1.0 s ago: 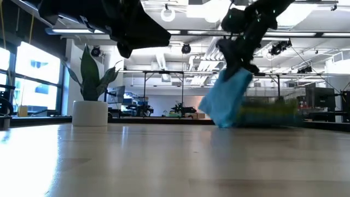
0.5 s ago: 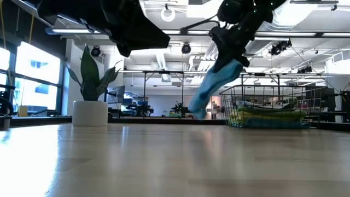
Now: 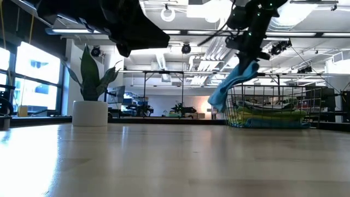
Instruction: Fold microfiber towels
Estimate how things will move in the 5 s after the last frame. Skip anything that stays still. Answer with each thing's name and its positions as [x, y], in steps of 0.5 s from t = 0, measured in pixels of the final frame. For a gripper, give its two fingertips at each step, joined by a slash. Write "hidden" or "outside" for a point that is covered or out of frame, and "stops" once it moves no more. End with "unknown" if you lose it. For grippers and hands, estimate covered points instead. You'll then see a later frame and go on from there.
blue microfiber towel: [232, 85] [243, 91] [253, 98] [262, 103] stops
robot's left gripper: [168, 45]/[169, 41] [168, 45]/[169, 41] [168, 46]/[169, 41] [164, 50]/[166, 47] [126, 22]/[125, 18] [87, 14]/[84, 7] [87, 35]/[84, 28] [89, 42]/[87, 37] [89, 42]/[87, 37] [89, 42]/[87, 37] [89, 36]/[87, 30]
robot's right gripper: [238, 76]/[238, 76] [263, 81]/[263, 81] [266, 88]/[267, 88] [273, 82]/[279, 80] [264, 50]/[270, 50] [261, 48]/[266, 49] [261, 85]/[262, 87] [267, 77]/[261, 81] [273, 97]/[269, 102] [278, 99]/[274, 103] [278, 55]/[273, 65]

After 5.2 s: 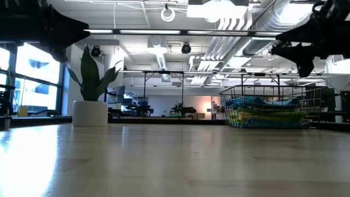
robot's left gripper: [91, 33]/[89, 27] [91, 43]/[93, 39] [80, 51]/[84, 48] [72, 53]/[76, 51] stops
robot's right gripper: [275, 40]/[271, 51] [266, 48]/[268, 57] [272, 62]/[278, 68] [281, 65]/[288, 71] stops

